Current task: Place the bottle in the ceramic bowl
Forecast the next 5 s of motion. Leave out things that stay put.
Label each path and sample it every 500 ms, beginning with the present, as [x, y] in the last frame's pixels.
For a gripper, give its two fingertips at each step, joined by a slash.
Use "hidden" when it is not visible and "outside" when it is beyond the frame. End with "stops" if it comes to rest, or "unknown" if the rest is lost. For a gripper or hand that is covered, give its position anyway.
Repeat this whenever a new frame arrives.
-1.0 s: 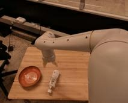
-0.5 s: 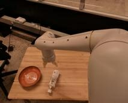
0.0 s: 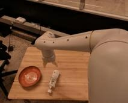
clear plastic bottle with white label: [54, 81] [54, 81] [54, 81] [54, 81] [54, 81] [54, 81] [53, 81] [53, 81] [54, 81] [48, 75] [40, 70]
robot's right gripper: [45, 68]/[58, 67] [45, 68]/[58, 67] [45, 68]/[58, 67] [46, 69]/[58, 68] [48, 74]/[60, 73] [49, 77]/[61, 76] [49, 78]/[61, 78] [50, 78]/[60, 79] [54, 78]/[56, 78] [52, 72]/[53, 72] [40, 67]/[41, 66]

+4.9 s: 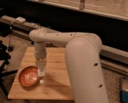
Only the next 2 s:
clear plastic bottle with white label: [41, 70] [34, 69] [30, 68] [29, 71] [28, 72]
robot's right gripper: [42, 67]/[43, 67] [32, 65]/[33, 65] [26, 68]/[35, 64] [24, 72]/[36, 66] [24, 72]/[36, 66]

